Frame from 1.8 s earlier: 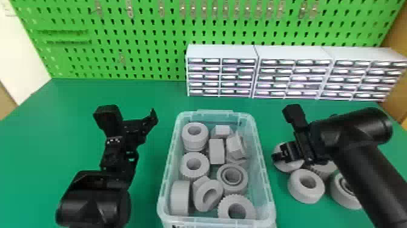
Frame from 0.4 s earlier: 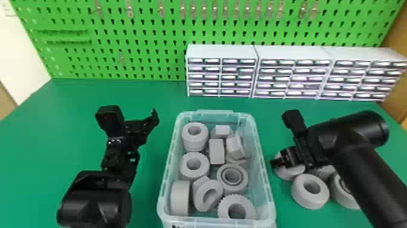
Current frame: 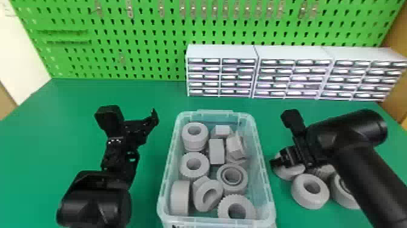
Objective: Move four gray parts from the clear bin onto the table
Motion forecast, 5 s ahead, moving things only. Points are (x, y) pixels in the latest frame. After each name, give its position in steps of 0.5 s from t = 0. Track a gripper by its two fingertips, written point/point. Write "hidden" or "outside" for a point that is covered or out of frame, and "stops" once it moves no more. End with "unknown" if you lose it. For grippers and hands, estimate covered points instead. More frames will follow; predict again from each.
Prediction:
robot's left gripper: (123, 113)/(155, 110) (122, 114)/(154, 111) (122, 115)/(154, 112) (123, 115)/(154, 112) (123, 115)/(154, 112) (123, 116)/(154, 112) (122, 118)/(154, 114) (121, 114)/(152, 109) (120, 107)/(152, 103) (124, 99)/(157, 96) (129, 98)/(163, 96)
robot's right gripper: (272, 165)/(286, 162) (270, 157)/(284, 153) (271, 138)/(285, 135) (273, 122)/(288, 119) (274, 106)/(290, 103) (283, 83)/(299, 80) (305, 68)/(324, 67) (322, 65)/(343, 65) (329, 84)/(351, 84) (332, 97)/(355, 97) (332, 102)/(356, 101)

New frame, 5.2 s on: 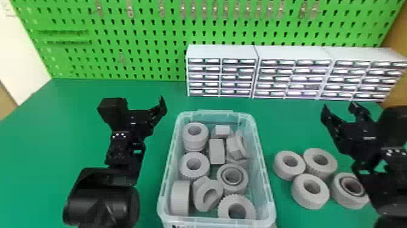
robot's left gripper: (130, 98)/(163, 97) (132, 98)/(166, 98) (134, 100)/(167, 99) (135, 100)/(167, 100) (129, 101)/(162, 100) (126, 100)/(160, 99) (124, 101)/(157, 100) (119, 100)/(152, 99) (116, 99)/(149, 97) stops
robot's right gripper: (329, 103)/(352, 102) (325, 102)/(348, 100) (324, 101)/(347, 100) (323, 102)/(345, 100) (317, 101)/(339, 99) (314, 100)/(336, 98) (314, 103)/(336, 100) (312, 103)/(334, 101) stops

